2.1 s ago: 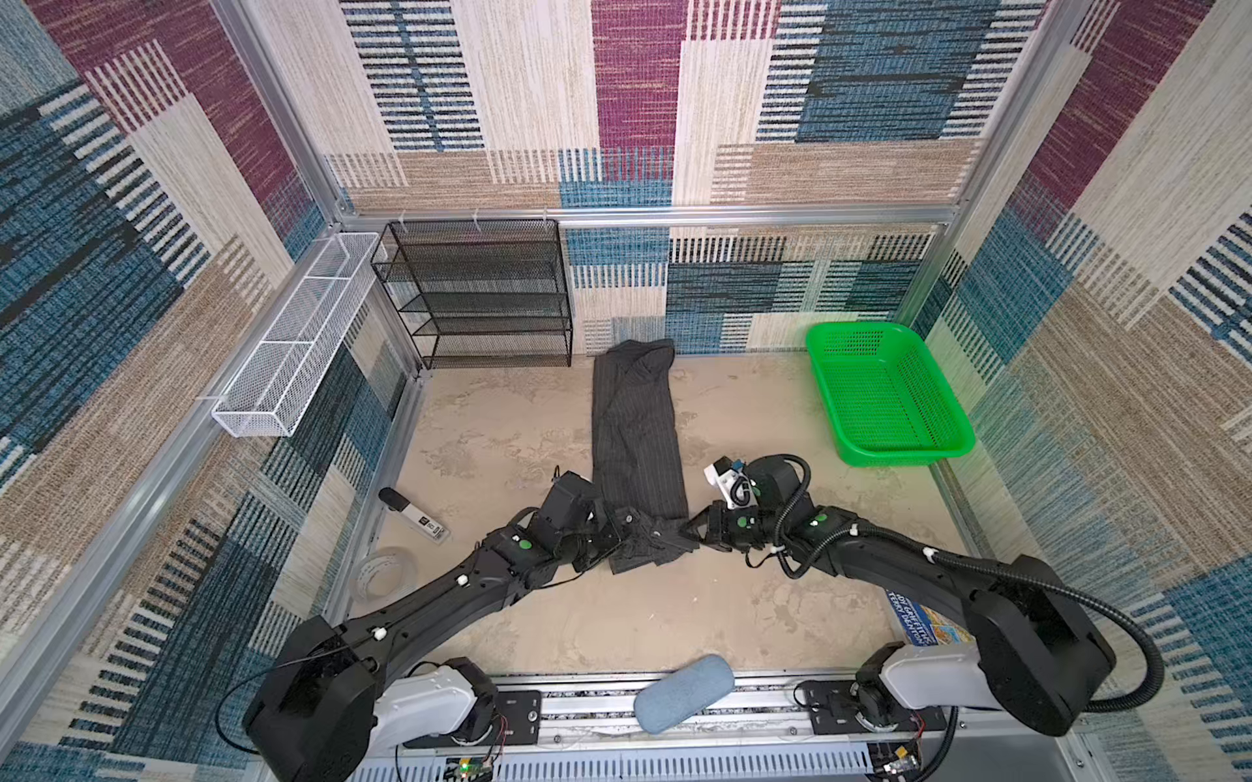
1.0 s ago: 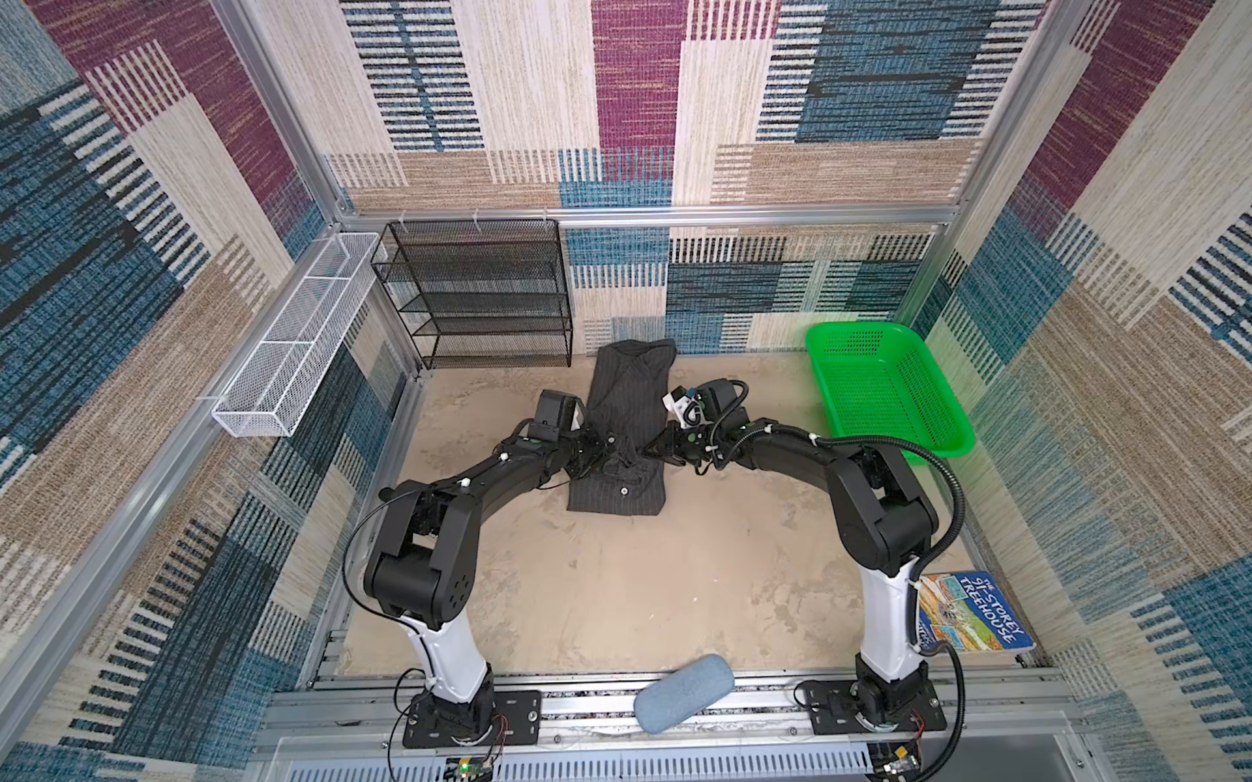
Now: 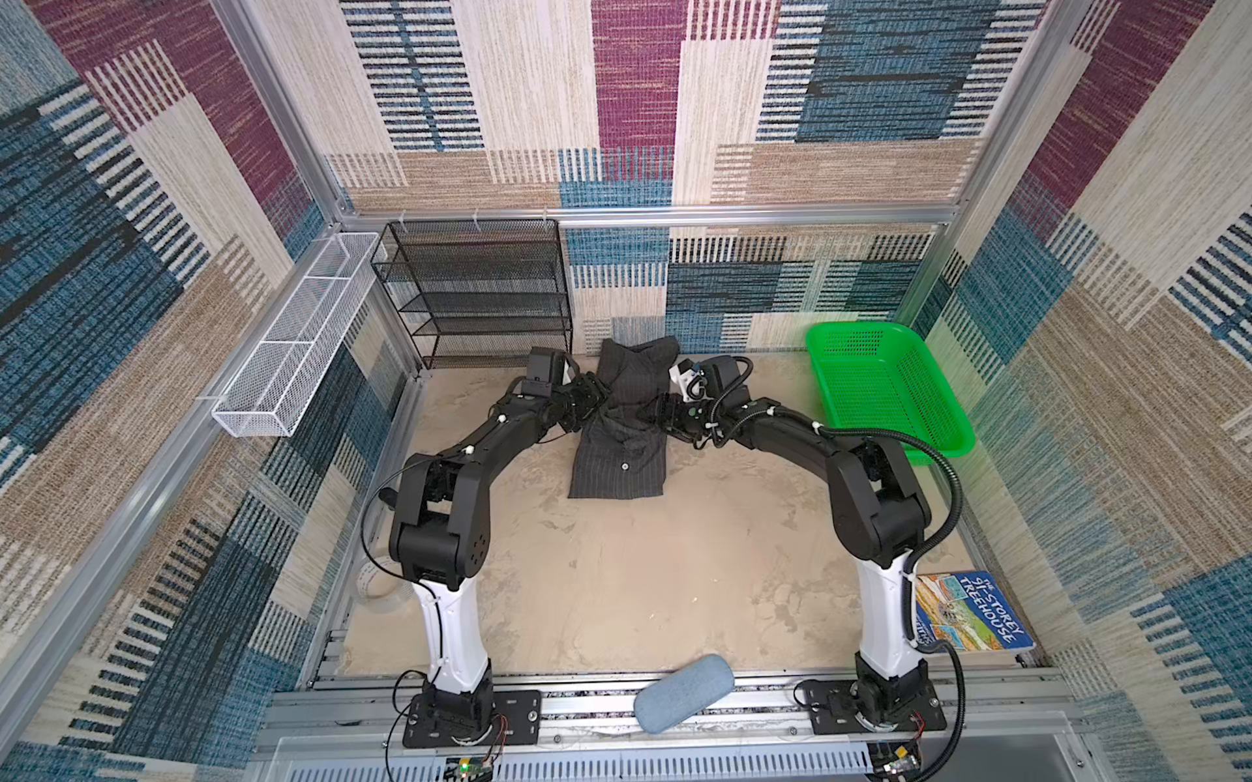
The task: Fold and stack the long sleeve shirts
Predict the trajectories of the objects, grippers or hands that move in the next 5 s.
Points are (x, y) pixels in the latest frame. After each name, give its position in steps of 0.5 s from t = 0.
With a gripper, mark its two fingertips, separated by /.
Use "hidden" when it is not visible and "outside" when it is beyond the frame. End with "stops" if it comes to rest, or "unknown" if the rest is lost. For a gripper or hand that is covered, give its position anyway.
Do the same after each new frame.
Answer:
dark grey pinstriped shirt: (626, 420) (626, 420) (626, 420) (626, 420) (629, 420) (628, 434) (624, 476) (620, 484) (605, 507) (596, 524) (603, 523)
robot's left gripper: (596, 409)/(614, 390) (568, 400)/(587, 379) (541, 456)/(557, 438) (555, 498)/(571, 481) (627, 474)/(639, 464) (639, 490)/(649, 481) (609, 555)/(625, 546) (575, 534)/(597, 520) (589, 476)/(607, 462) (597, 436)/(614, 423) (523, 536)/(550, 510)
robot's right gripper: (636, 415)/(657, 426) (645, 416)/(669, 422) (607, 462)/(615, 461) (615, 399)/(620, 398) (638, 385)/(644, 384) (656, 399)/(663, 398) (643, 405)/(650, 404) (651, 437)/(657, 437) (660, 481)/(666, 481) (651, 489)/(659, 489) (584, 496)/(591, 492)

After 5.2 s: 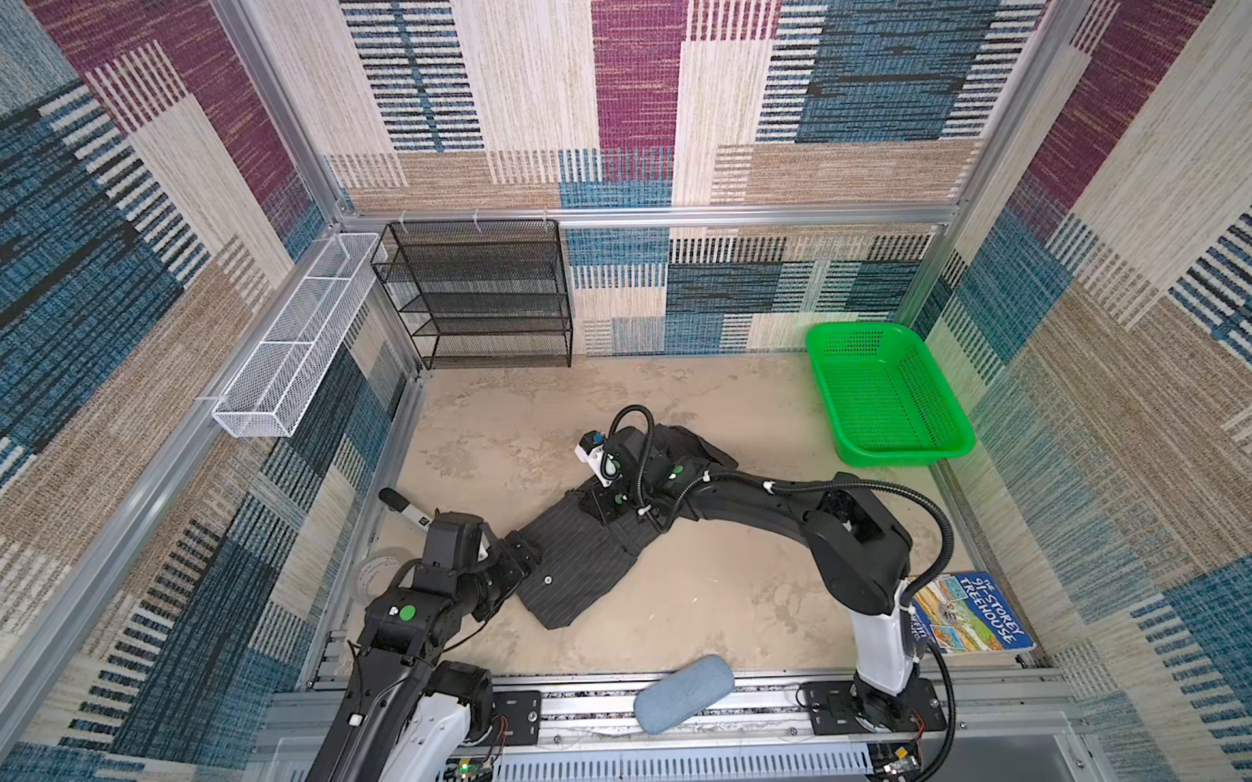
dark grey pinstriped shirt: (606, 522) (604, 518) (602, 514) (600, 511) (597, 510) (593, 517) (594, 518) (603, 518) (613, 510) (625, 502) (625, 502)
robot's left gripper: (512, 581)/(542, 548) (513, 624)/(542, 589) (517, 603)/(538, 575) (523, 592)/(538, 572) (532, 569)/(532, 568) (521, 563)/(522, 562) (508, 544)/(510, 542) (516, 531)/(519, 530) (555, 499)/(558, 498) (574, 477)/(577, 477) (569, 476)/(571, 477)
robot's right gripper: (580, 506)/(587, 502) (589, 514)/(594, 512) (589, 511)/(593, 509) (588, 510)/(593, 508) (589, 509)/(594, 506) (594, 485)/(606, 479) (626, 486)/(638, 480) (646, 486)/(657, 482) (648, 493)/(659, 490) (657, 483)/(668, 479) (695, 481)/(716, 477)

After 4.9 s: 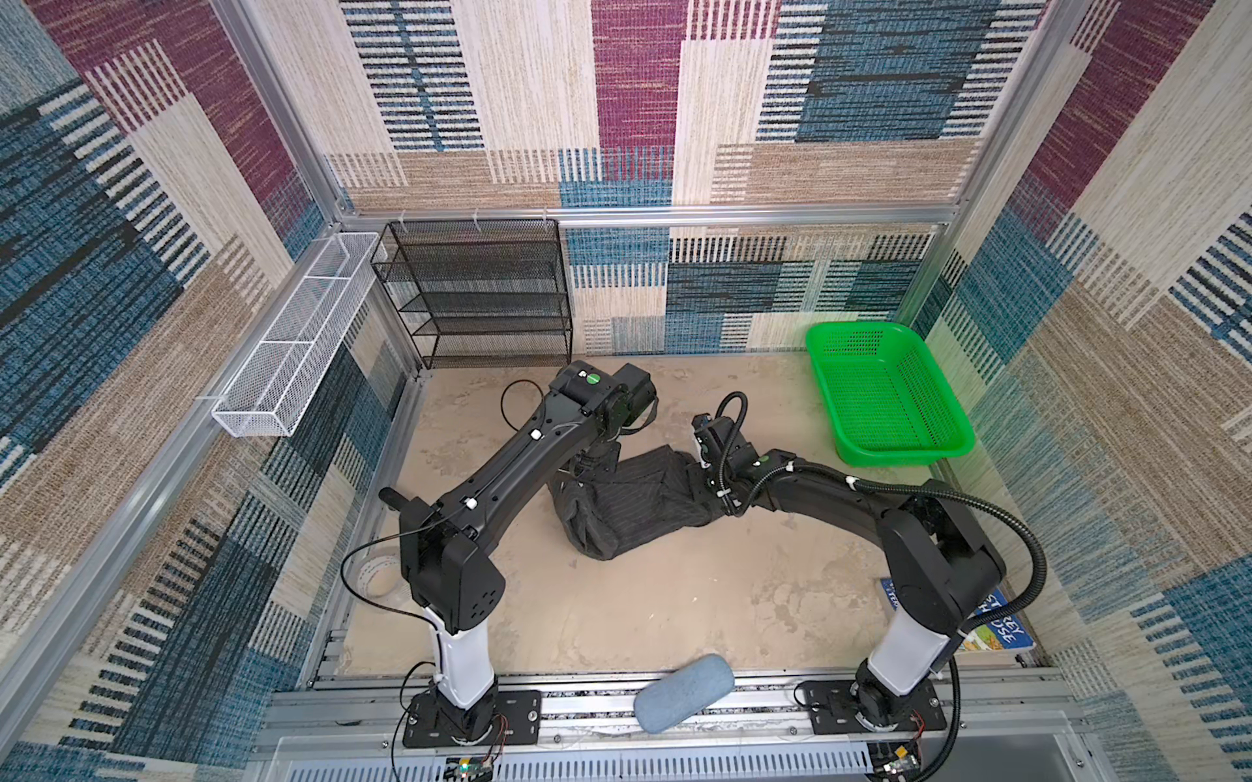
dark grey pinstriped shirt: (630, 500) (604, 507) (593, 512) (609, 512) (625, 513) (641, 516) (648, 518) (639, 518) (637, 523) stops
robot's left gripper: (573, 476)/(576, 477) (525, 482)/(528, 482) (517, 476)/(519, 477) (562, 474)/(563, 476) (601, 480)/(604, 482) (636, 484)/(672, 503) (595, 485)/(625, 493) (595, 515)/(600, 514) (621, 525)/(622, 525) (619, 526)/(627, 524) (620, 482)/(620, 482)
robot's right gripper: (688, 481)/(707, 477) (687, 487)/(707, 483) (670, 495)/(689, 491) (671, 500)/(690, 498) (678, 497)/(698, 497) (697, 491)/(718, 493) (697, 485)/(719, 486) (663, 527)/(676, 526) (692, 551)/(700, 552) (708, 480)/(717, 479) (653, 533)/(663, 531)

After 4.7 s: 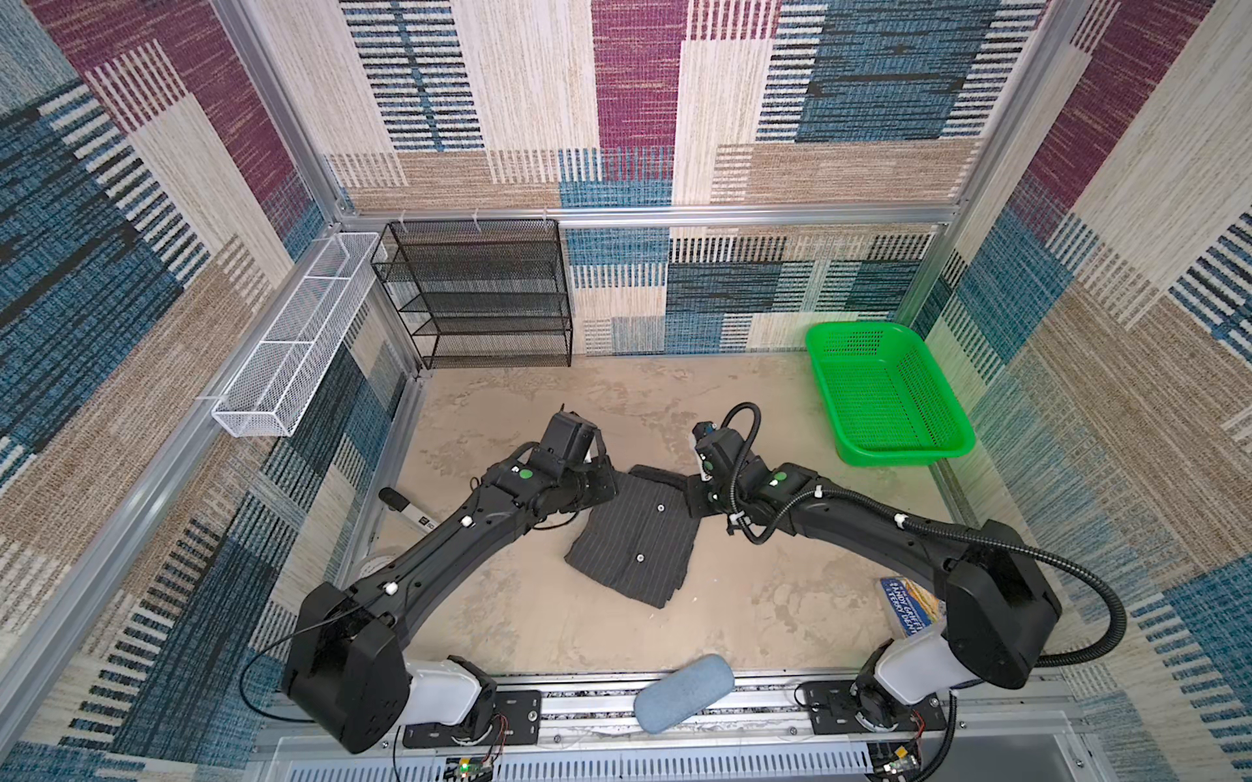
dark grey pinstriped shirt: (640, 534) (638, 528) (640, 522) (640, 522) (642, 521) (645, 521) (648, 519) (649, 515) (667, 503) (751, 489) (750, 496)
robot's left gripper: (611, 486)/(617, 484) (619, 494)/(619, 494) (607, 477)/(608, 476) (588, 564)/(588, 564) (580, 526)/(586, 524) (598, 521)/(608, 518) (609, 544)/(614, 544) (618, 542)/(621, 541) (605, 506)/(626, 501) (577, 523)/(597, 517) (561, 536)/(581, 530)
robot's right gripper: (685, 493)/(695, 492) (654, 544)/(664, 543) (654, 500)/(667, 499) (656, 550)/(669, 548) (672, 520)/(703, 522) (688, 542)/(722, 552) (665, 533)/(691, 544) (659, 525)/(674, 532) (676, 496)/(680, 497) (758, 476)/(764, 476) (753, 469)/(757, 467)

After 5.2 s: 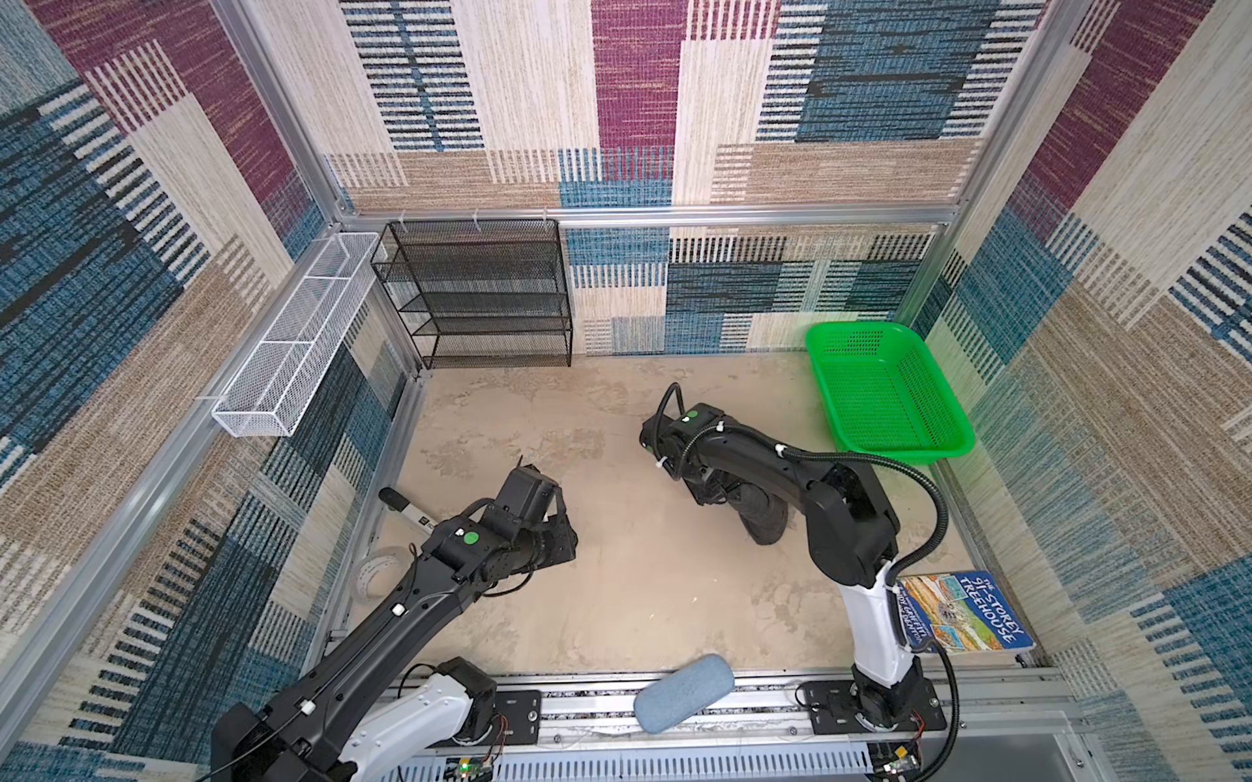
dark grey pinstriped shirt: (749, 499) (709, 495) stops
robot's left gripper: (556, 544)/(576, 538) (539, 552)/(559, 544) (554, 547)/(573, 540) (576, 532)/(593, 526) stops
robot's right gripper: (729, 486)/(736, 482) (637, 515)/(668, 494) (672, 488)/(708, 476) (743, 500)/(774, 500) (724, 488)/(754, 494) (724, 478)/(752, 486) (723, 497)/(750, 506) (706, 476)/(725, 483) (700, 469)/(713, 474) (705, 472)/(711, 474) (677, 439)/(682, 440)

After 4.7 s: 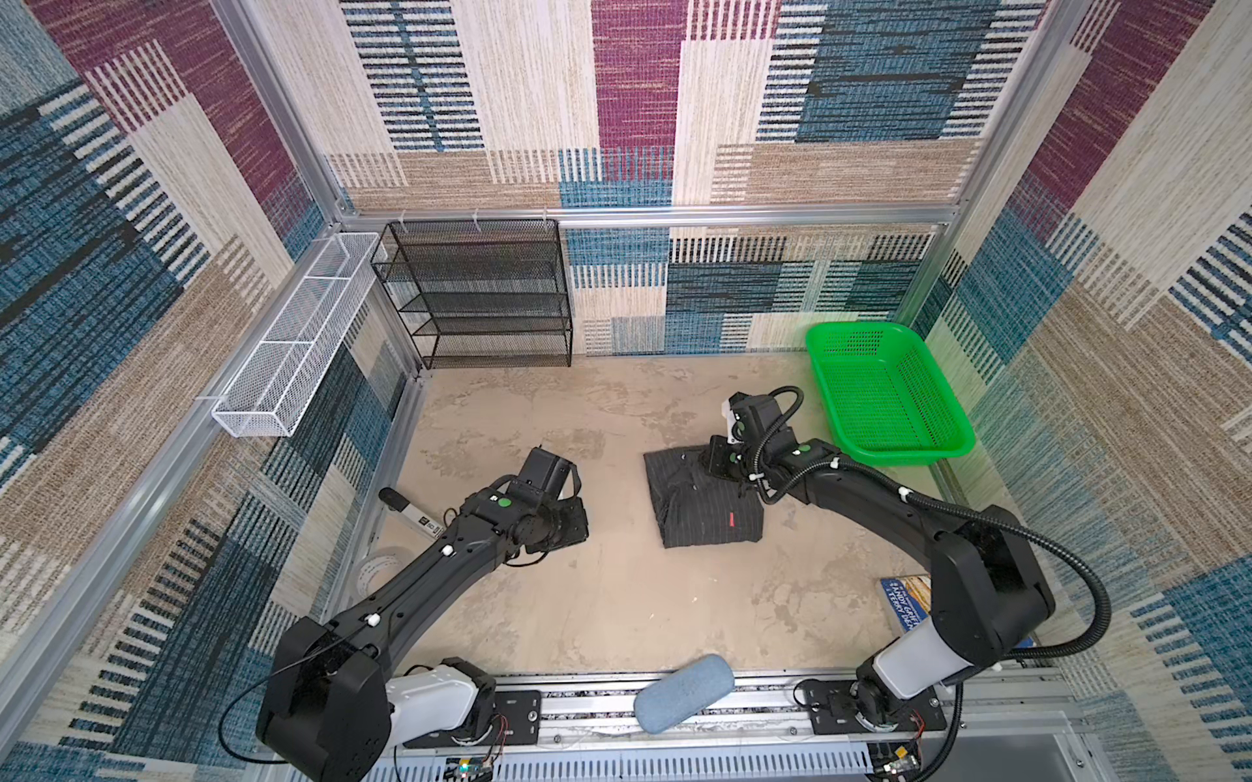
dark grey pinstriped shirt: (704, 495) (704, 493) (702, 491) (702, 491) (701, 491) (700, 491) (700, 493) (700, 495) (700, 495) (697, 495) (674, 486)
robot's left gripper: (572, 532)/(586, 527) (575, 534)/(588, 530) (575, 532)/(591, 527) (637, 508)/(654, 505) (673, 494)/(685, 491) (638, 513)/(647, 510) (652, 496)/(664, 492) (659, 532)/(668, 529) (670, 495)/(684, 491) (698, 515)/(712, 512) (672, 512)/(689, 506)
robot's right gripper: (699, 459)/(704, 460) (666, 433)/(671, 434) (636, 424)/(660, 427) (700, 445)/(718, 447) (724, 488)/(738, 489) (717, 505)/(731, 506) (726, 465)/(742, 468) (717, 482)/(729, 484) (731, 459)/(748, 462) (758, 491)/(773, 495) (759, 487)/(774, 491)

